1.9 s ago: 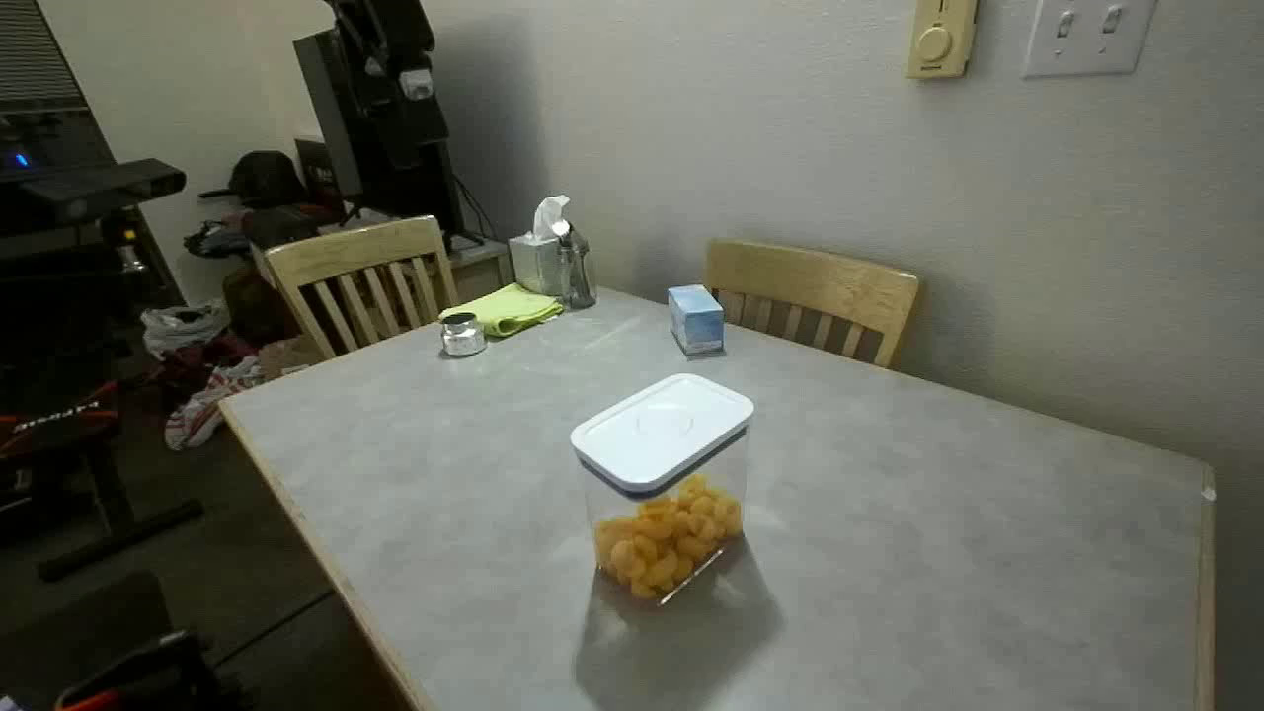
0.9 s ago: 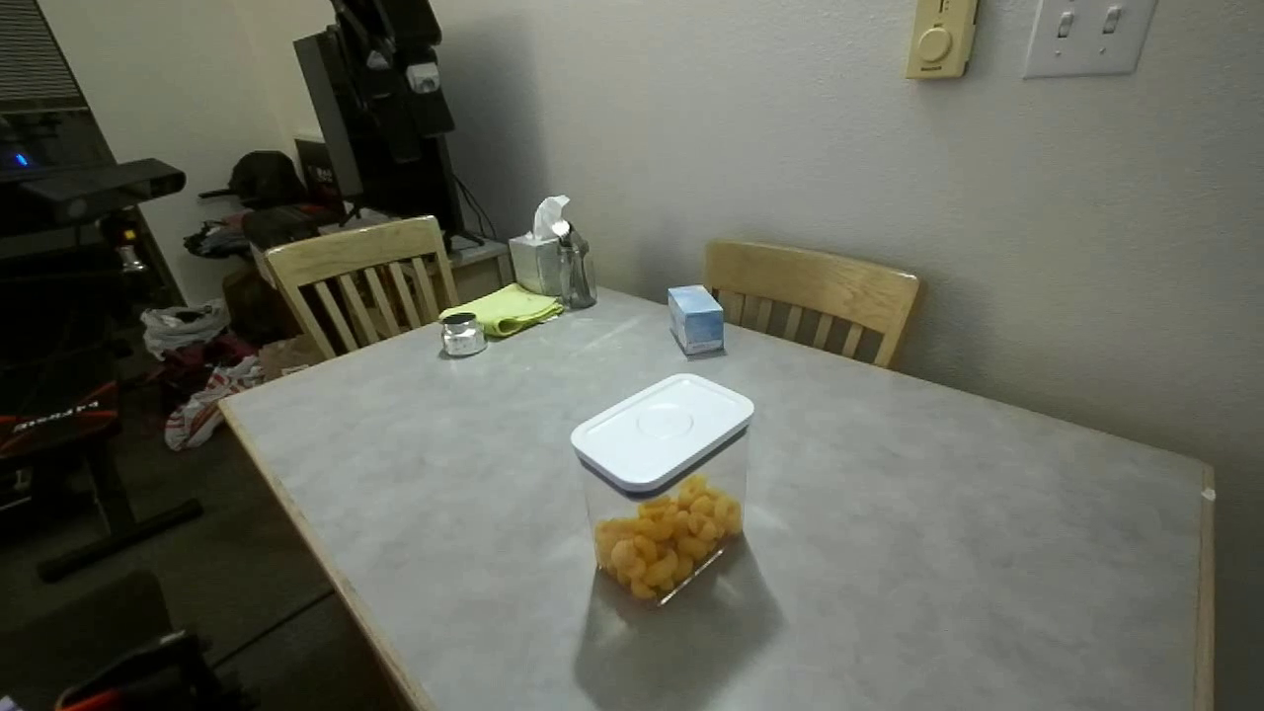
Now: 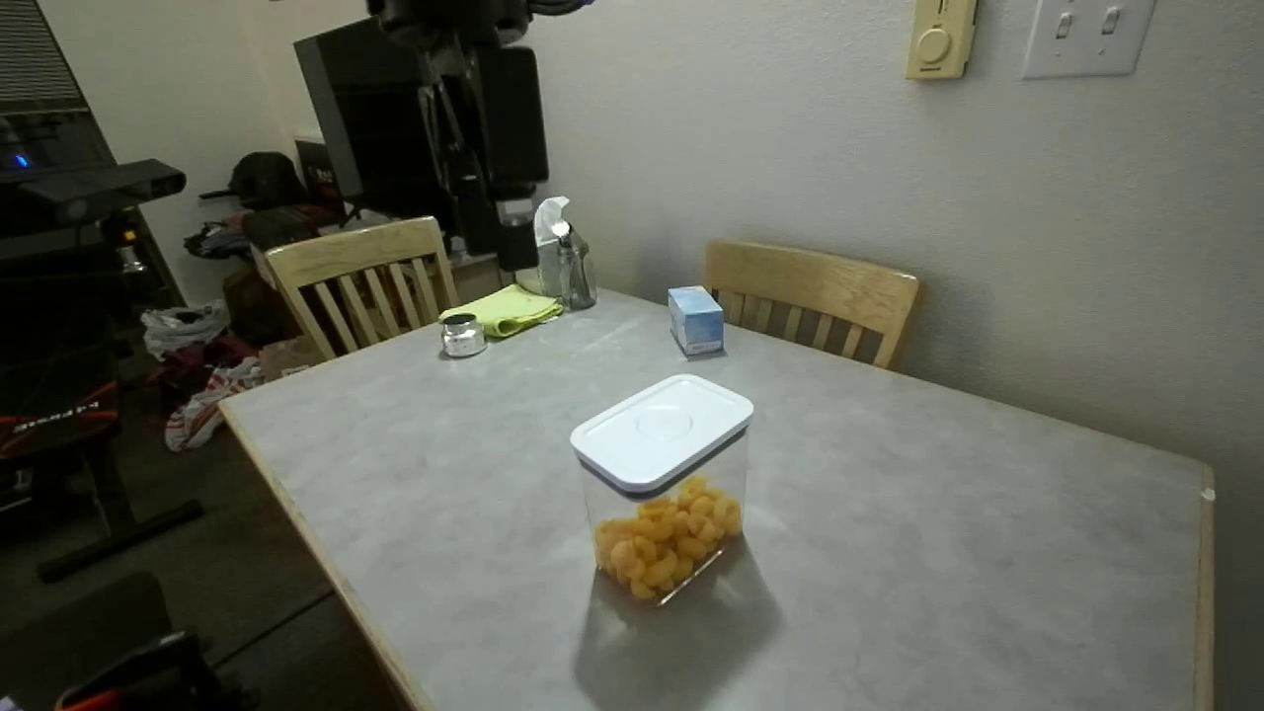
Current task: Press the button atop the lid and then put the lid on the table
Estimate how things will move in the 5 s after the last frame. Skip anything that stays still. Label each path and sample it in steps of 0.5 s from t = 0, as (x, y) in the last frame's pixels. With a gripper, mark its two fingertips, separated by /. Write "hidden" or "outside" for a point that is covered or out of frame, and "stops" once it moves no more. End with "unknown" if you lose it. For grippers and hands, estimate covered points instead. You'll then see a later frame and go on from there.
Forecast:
gripper: (524, 263)/(487, 251) (540, 302)/(525, 294) (605, 310)/(604, 309) (638, 377)/(637, 376) (638, 405)/(637, 405) (641, 401)/(640, 400) (649, 383)/(648, 383) (685, 400)/(685, 400) (706, 408)/(705, 408) (709, 385)/(709, 385) (652, 409)/(652, 408)

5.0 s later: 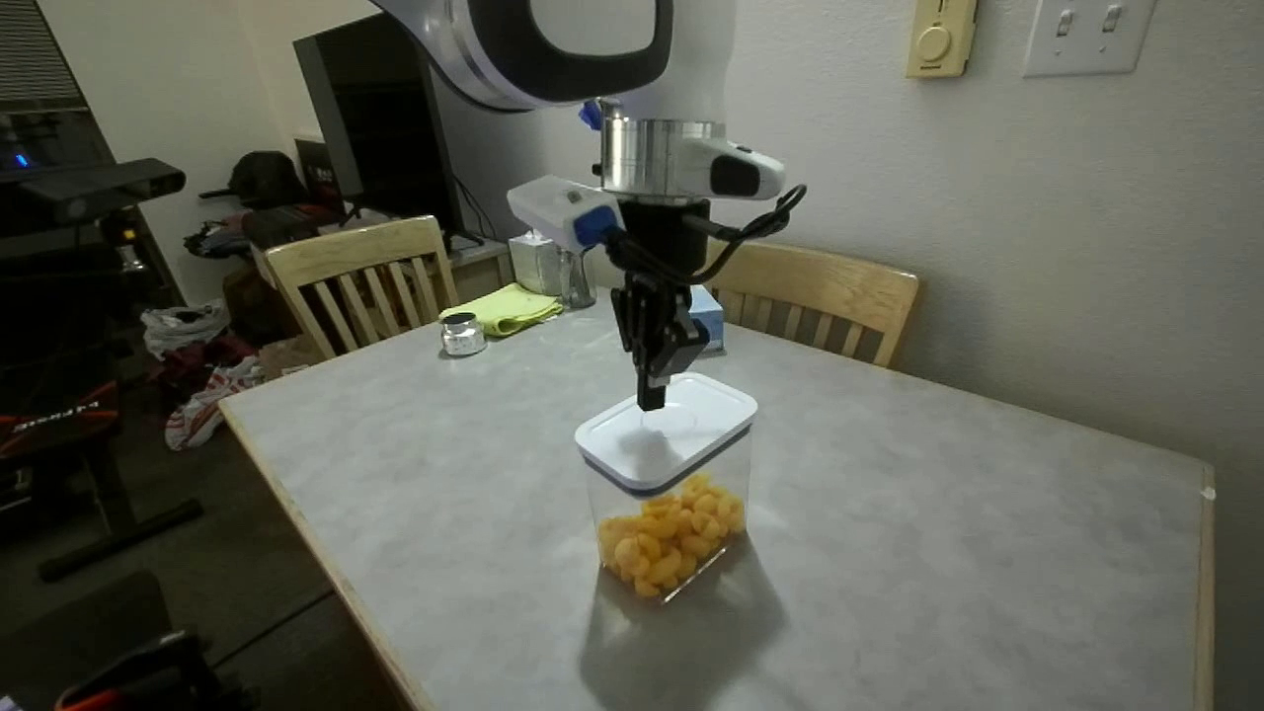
gripper: (652, 409)/(652, 408) (644, 424)/(643, 423) (644, 433)/(643, 432) (658, 412)/(658, 412) (673, 431)/(673, 431) (679, 436)/(678, 436) (680, 434)/(679, 434) (699, 391)/(699, 391) (710, 391)/(683, 373) (721, 400)/(667, 363) (702, 429)/(658, 394)

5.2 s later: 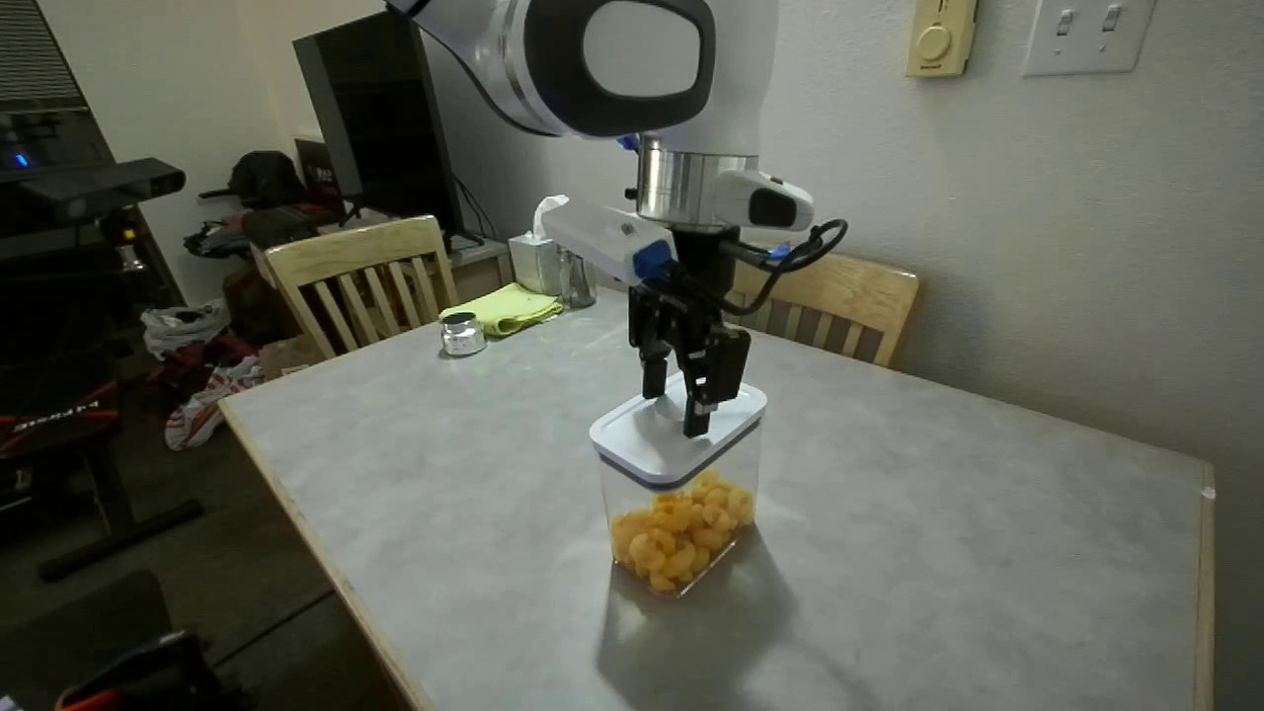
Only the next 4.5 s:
white push-button lid: (677, 427) (682, 427) (691, 409) (684, 322) (642, 321) (608, 370) (599, 458) (604, 453) stops
gripper: (696, 435)/(655, 401) (690, 435)/(659, 410) (703, 413)/(670, 392) (697, 318)/(664, 307) (649, 316)/(620, 304) (617, 369)/(590, 356) (605, 461)/(578, 446) (612, 452)/(585, 439) (648, 408)/(598, 389) (665, 315)/(609, 301)

